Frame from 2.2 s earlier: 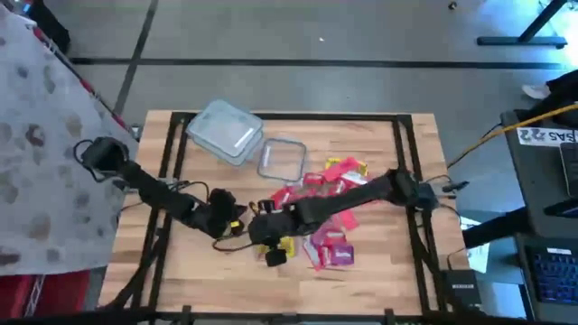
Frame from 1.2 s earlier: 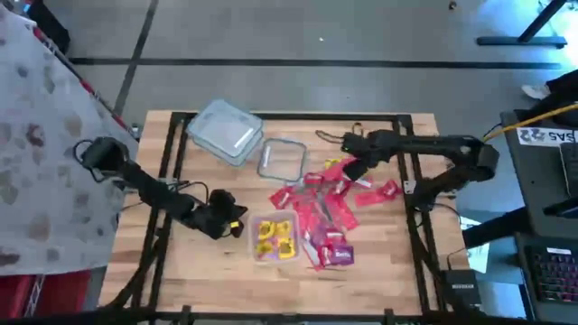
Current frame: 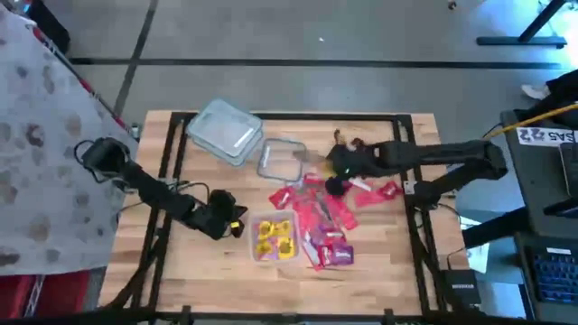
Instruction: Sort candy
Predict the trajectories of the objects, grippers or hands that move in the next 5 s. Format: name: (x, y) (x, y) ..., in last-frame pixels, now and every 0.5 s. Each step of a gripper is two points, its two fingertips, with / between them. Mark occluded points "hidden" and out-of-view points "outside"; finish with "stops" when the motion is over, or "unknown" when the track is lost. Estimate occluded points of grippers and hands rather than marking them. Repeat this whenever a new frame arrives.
clear square candy container: (275, 237) (275, 237) (275, 237) (275, 238) (275, 239) (273, 249) stops
yellow wrapped candy: (332, 166) (307, 192) (282, 217) (269, 231) hidden hidden (266, 239) stops
yellow wrapped candy: hidden hidden hidden (334, 165) (334, 165) (334, 165) (334, 165) hidden hidden hidden (317, 165)
long pink and white candy bar: (323, 168) (323, 179) (323, 190) (323, 196) stops
robot's right gripper: (331, 168)/(331, 168) (285, 227)/(285, 227) (283, 235)/(283, 235) (285, 242)/(282, 240) (277, 240)/(276, 236) (275, 235)/(275, 235) (316, 179)/(316, 177) (326, 166)/(332, 158) (328, 165)/(330, 163) (320, 155)/(320, 155) (306, 174)/(306, 174)

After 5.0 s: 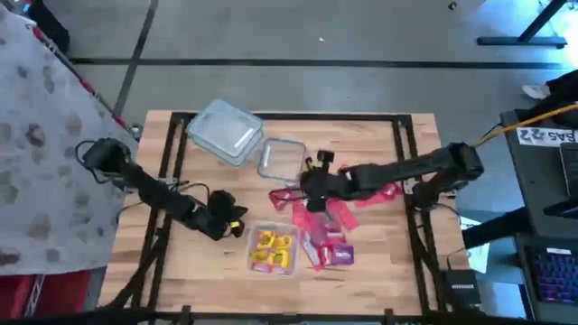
robot's right gripper: (306, 174)/(306, 174) (308, 183)/(309, 178) (312, 176)/(315, 170) (330, 168)/(336, 161) (330, 167)/(332, 165) (331, 159)/(331, 159) (326, 166)/(332, 159) (326, 166)/(327, 165) (316, 179)/(316, 179) (282, 239)/(282, 239) (286, 247)/(287, 241)

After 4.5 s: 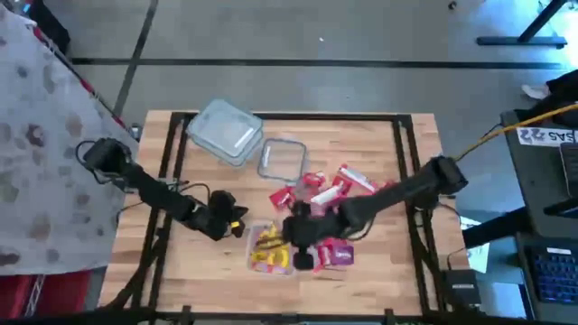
robot's right gripper: (282, 239)/(282, 239) (286, 247)/(287, 241) (281, 247)/(282, 238) (276, 248)/(276, 243) (269, 199)/(269, 193) (287, 180)/(285, 167) (290, 184)/(289, 173) (292, 176)/(292, 176) (298, 174)/(298, 174) (292, 176)/(293, 174) (276, 176)/(278, 165)

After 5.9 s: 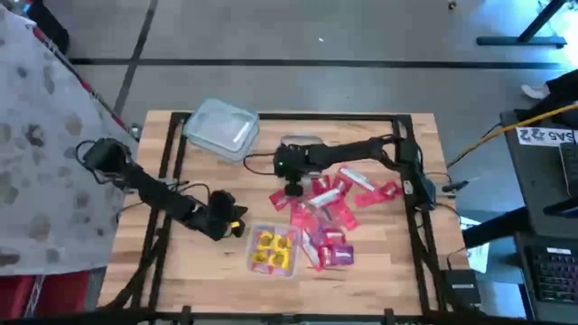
clear square lid: (301, 156) (295, 160) (295, 160) (295, 160) (293, 158) (293, 156) (289, 158) (285, 160) (280, 161) (276, 162) (275, 165)
robot's right gripper: (289, 179)/(289, 178) (291, 187)/(291, 187) (288, 190)/(287, 181) (282, 187)/(284, 179) (283, 185)/(284, 185) (288, 187)/(288, 187) (284, 189)/(284, 189) (279, 188)/(283, 176) (282, 184)/(283, 183) (288, 187)/(288, 187) (288, 186)/(288, 185)

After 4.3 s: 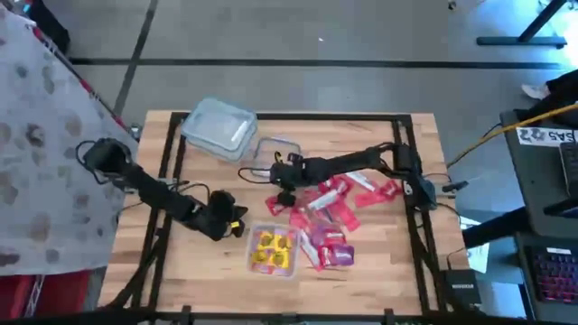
clear square candy container: (273, 250) (273, 250) (273, 250) (273, 250) (273, 250) (273, 251) (276, 269) stops
clear square lid: (275, 160) (276, 165) (275, 164) (274, 163) (273, 161) (271, 160) (264, 163) (273, 157) (283, 151) (286, 162) (287, 169)
stack of clear lidded containers: (219, 129) (219, 129) (219, 129) (219, 129) (219, 129) (217, 128) (209, 128) stops
yellow wrapped candy: (266, 240) (266, 240) (266, 240) (266, 240) (266, 240) (266, 241) (266, 259) stops
yellow wrapped candy: (283, 243) (283, 243) (283, 243) (283, 243) (283, 243) (283, 244) (284, 259) stops
small red candy packet: (278, 204) (279, 203) (280, 202) (280, 202) (278, 203) (273, 204) (279, 224) (281, 228) stops
robot's left gripper: (248, 210)/(248, 210) (248, 210)/(248, 210) (248, 209)/(248, 209) (257, 190)/(257, 190) (262, 191)/(262, 191) (266, 196)/(266, 196) (274, 209)/(274, 209) (270, 200)/(270, 200) (269, 201)/(269, 201) (270, 202)/(270, 202) (261, 209)/(261, 209)
robot's right gripper: (284, 185)/(284, 184) (289, 187)/(289, 187) (289, 187)/(289, 186) (289, 186)/(287, 176) (280, 186)/(278, 177) (275, 189)/(274, 181) (275, 185)/(275, 184) (285, 176)/(285, 176) (295, 174)/(295, 174) (304, 200)/(304, 200) (305, 213)/(305, 213)

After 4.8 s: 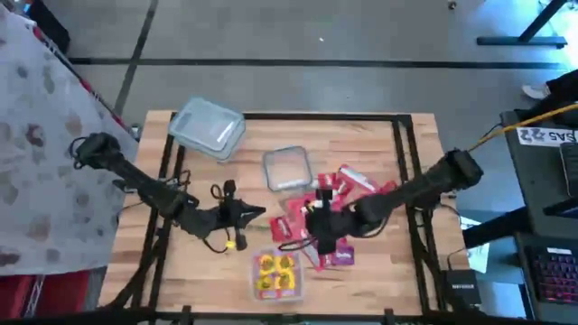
robot's left gripper: (265, 211)/(265, 211) (265, 193)/(265, 193) (274, 178)/(274, 178) (276, 181)/(276, 181) (277, 184)/(277, 184) (278, 188)/(278, 188) (277, 202)/(277, 203) (280, 203)/(275, 210) (278, 188)/(277, 196) (275, 190)/(275, 196) (272, 194)/(272, 196)
robot's right gripper: (307, 219)/(307, 219) (303, 200)/(305, 194) (299, 195)/(304, 190) (296, 193)/(302, 189) (295, 189)/(299, 187) (294, 189)/(295, 189) (294, 190)/(294, 190) (292, 194)/(292, 194) (290, 195)/(290, 195) (291, 198)/(291, 198) (294, 218)/(293, 214)

